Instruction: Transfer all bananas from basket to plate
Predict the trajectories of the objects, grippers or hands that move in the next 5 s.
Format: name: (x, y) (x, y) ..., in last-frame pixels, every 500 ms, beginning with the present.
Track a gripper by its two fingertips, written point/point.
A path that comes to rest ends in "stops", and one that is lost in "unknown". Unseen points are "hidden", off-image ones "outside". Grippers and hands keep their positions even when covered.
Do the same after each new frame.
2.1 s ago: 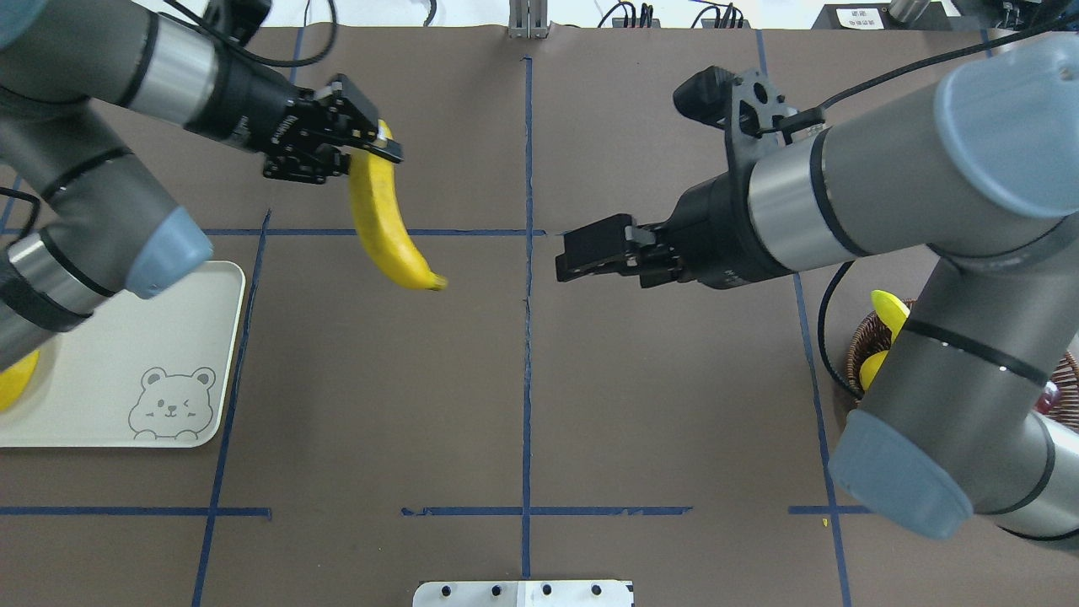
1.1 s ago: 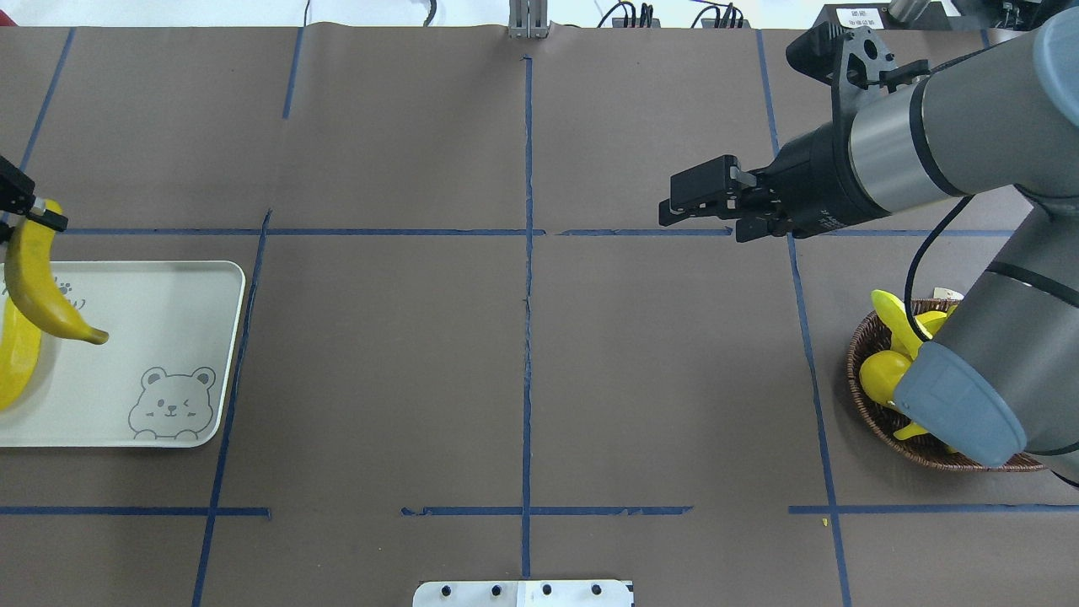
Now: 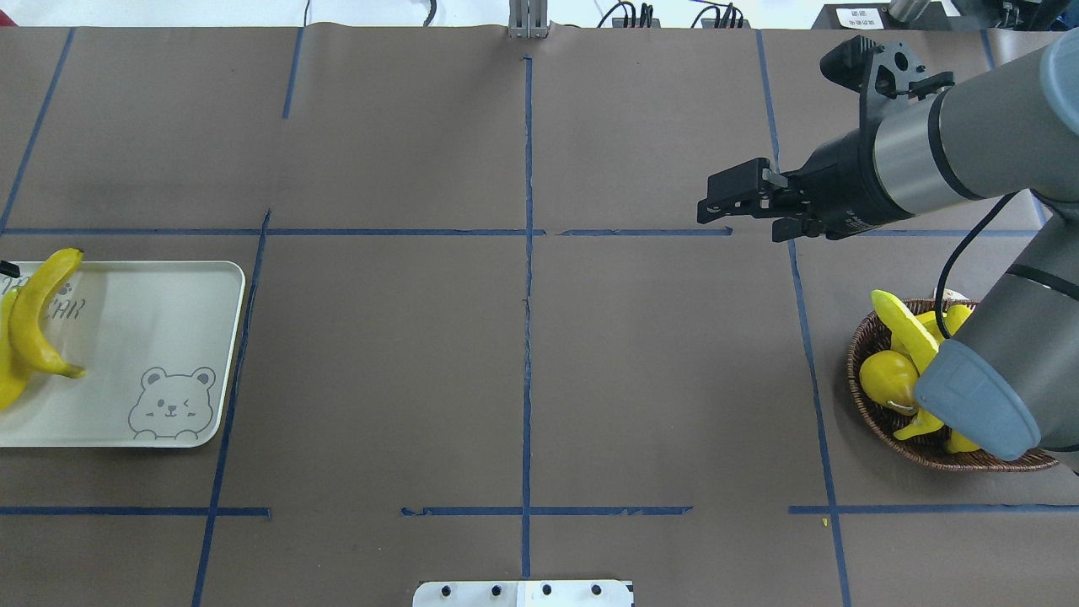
yellow banana with dark tip: (39, 315) (58, 319) stops
smooth yellow banana: (973, 376) (973, 376) (973, 376) (973, 376) (973, 376) (973, 376) (973, 376) (976, 377) (979, 375) (977, 358) (978, 319)
robot's left gripper: outside/(16, 274) outside/(17, 260) outside/(38, 211) (15, 210)/(55, 169) (45, 208)/(85, 167) (78, 210)/(119, 169) (82, 208)/(122, 167) (82, 207)/(123, 167) (82, 208)/(123, 167) (83, 207)/(123, 166) (91, 199)/(130, 157)
robot's right gripper: (702, 215)/(770, 232) (719, 209)/(787, 227) (827, 252)/(896, 265) (926, 324)/(999, 330) (966, 374)/(1041, 371) (958, 392)/(1031, 387) (951, 400)/(1023, 395) (949, 401)/(1020, 396) (955, 399)/(1002, 396) (968, 391)/(998, 390) (1008, 360)/(1039, 359)

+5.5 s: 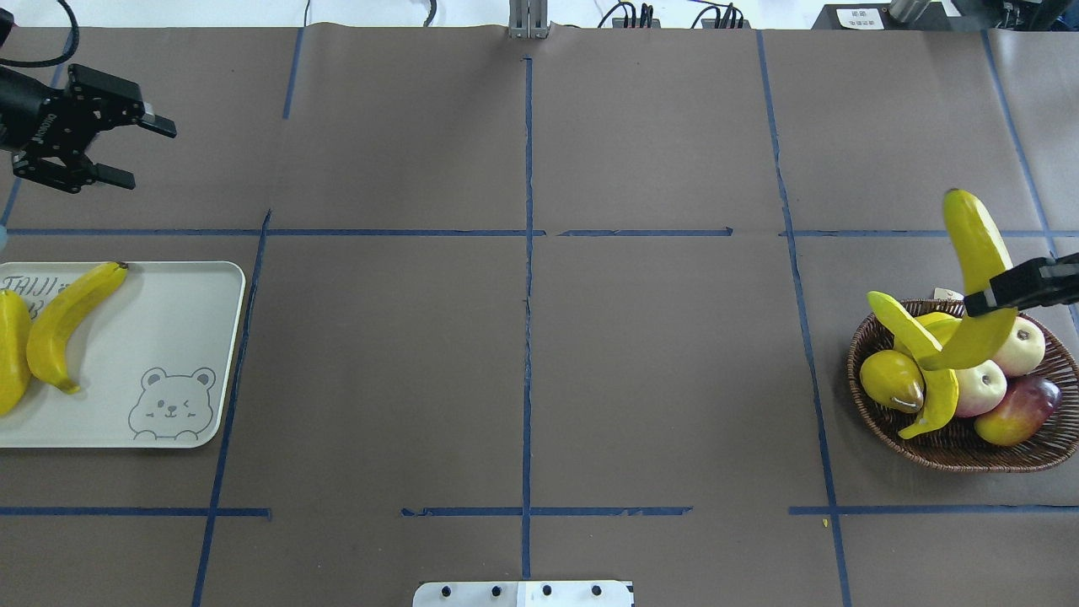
smooth yellow banana: (980, 283) (848, 214) (698, 197) (602, 250) (569, 286) (563, 304) (561, 311) (564, 318) (576, 329) (521, 306) (385, 287)
robot's left gripper: (132, 181)/(171, 135) (237, 194)/(277, 144) (367, 219)/(404, 157) (427, 228)/(465, 158) (493, 259)/(534, 191) (530, 274)/(572, 208) (555, 299)/(597, 241) (568, 299)/(599, 259) (573, 291)/(592, 269) (535, 265)/(553, 243) (370, 241)/(391, 226)
robot's right gripper: (972, 309)/(997, 309) (834, 228)/(858, 231) (687, 212)/(714, 218) (567, 282)/(595, 289) (544, 314)/(573, 319) (540, 331)/(570, 336) (539, 337)/(568, 341) (538, 340)/(568, 344) (530, 337)/(590, 346) (538, 330)/(610, 341) (598, 292)/(666, 309)

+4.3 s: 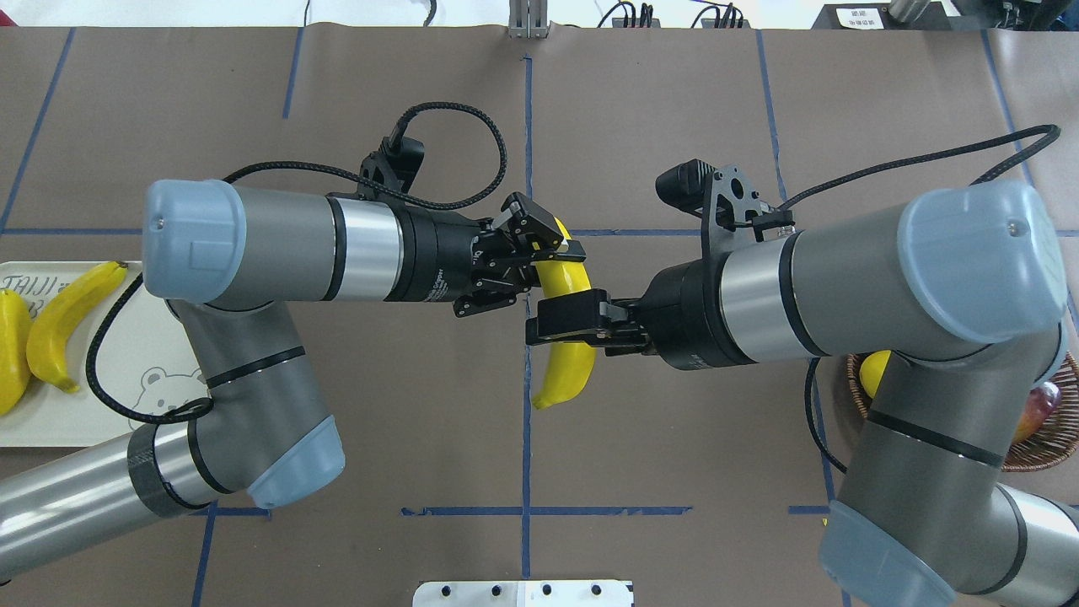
smooth yellow banana: (566, 315) (428, 287) (299, 301) (171, 321) (96, 344) (110, 364) stops
robot's left gripper: (560, 275)/(578, 253) (431, 249)/(451, 231) (238, 254)/(261, 243) (118, 286)/(144, 279) (96, 310)/(122, 304) (99, 341)/(144, 332) (99, 338)/(164, 328) (121, 310)/(184, 296) (135, 298)/(198, 284) stops
robot's right gripper: (531, 334)/(603, 345) (580, 304)/(650, 319) (622, 277)/(689, 296) (687, 271)/(752, 292) (707, 272)/(771, 294) (714, 275)/(777, 297) (748, 283)/(812, 301) (856, 309)/(922, 307) (927, 308)/(985, 296) (924, 331)/(969, 320) (915, 355)/(955, 342)

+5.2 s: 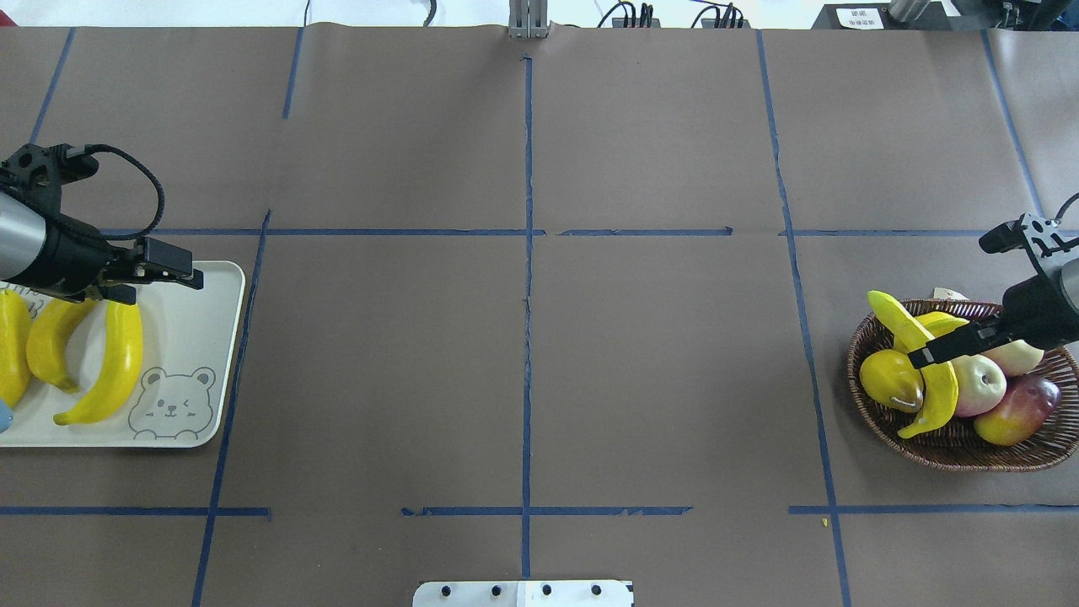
slim bright yellow banana: (924, 363) (926, 364) (927, 365) (936, 363) (927, 326) (820, 264) (663, 262) (567, 286) (536, 316) (532, 322) (532, 325)
robot's left gripper: (136, 296)/(199, 282) (136, 296)/(199, 282) (136, 295)/(199, 281) (137, 295)/(200, 281) (147, 289)/(209, 275) (193, 269)/(253, 248) (287, 247)/(342, 212) (376, 250)/(428, 208) (451, 270)/(508, 228) (494, 290)/(550, 252) (513, 300)/(564, 267)
robot's right gripper: (912, 361)/(952, 348) (908, 371)/(947, 358) (909, 373)/(939, 363) (922, 379)/(937, 373) (942, 346)/(955, 341) (798, 256)/(815, 259) (636, 245)/(656, 253) (542, 295)/(564, 301) (519, 326)/(541, 331) stops

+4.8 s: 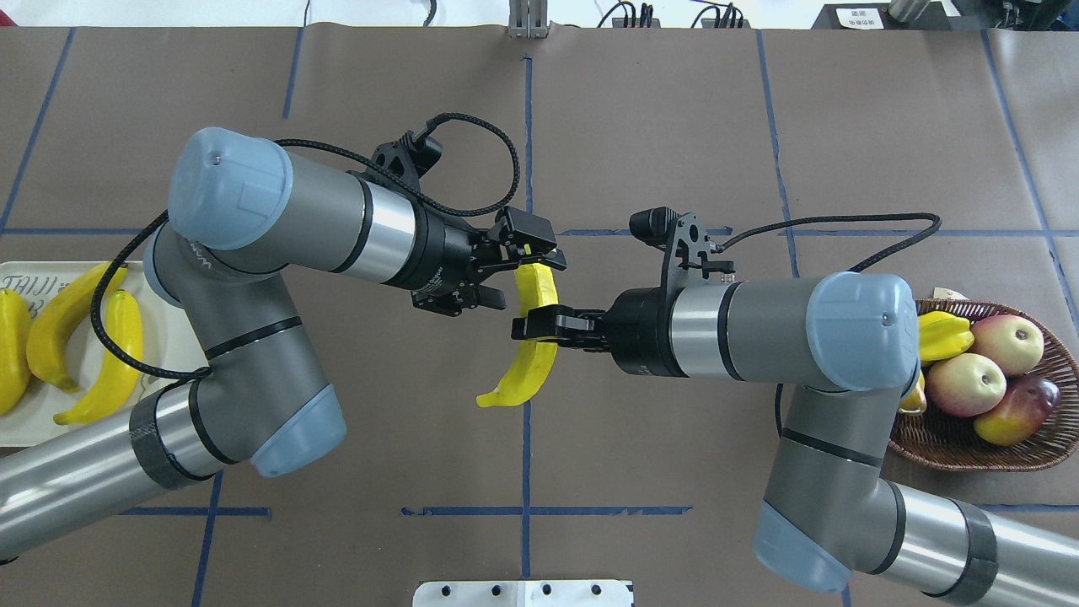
slim bright yellow banana: (531, 324) (532, 326) (531, 326) (481, 303) (388, 309) (270, 330) (167, 349) stops
robot's left gripper: (504, 298)/(560, 262) (532, 297)/(561, 279) (537, 297)/(559, 284) (507, 275)/(528, 262) (354, 265)/(375, 256) (201, 290)/(225, 285) (154, 315)/(187, 308) (133, 307)/(199, 293) (51, 237)/(124, 239) outside outside
robot's right gripper: (515, 329)/(538, 334) (515, 330)/(538, 334) (505, 326)/(554, 336) (508, 320)/(565, 332) (545, 279)/(606, 296) (625, 222)/(683, 247) (650, 217)/(708, 240) (735, 203)/(798, 212) (903, 163)/(968, 149) (1059, 164)/outside outside

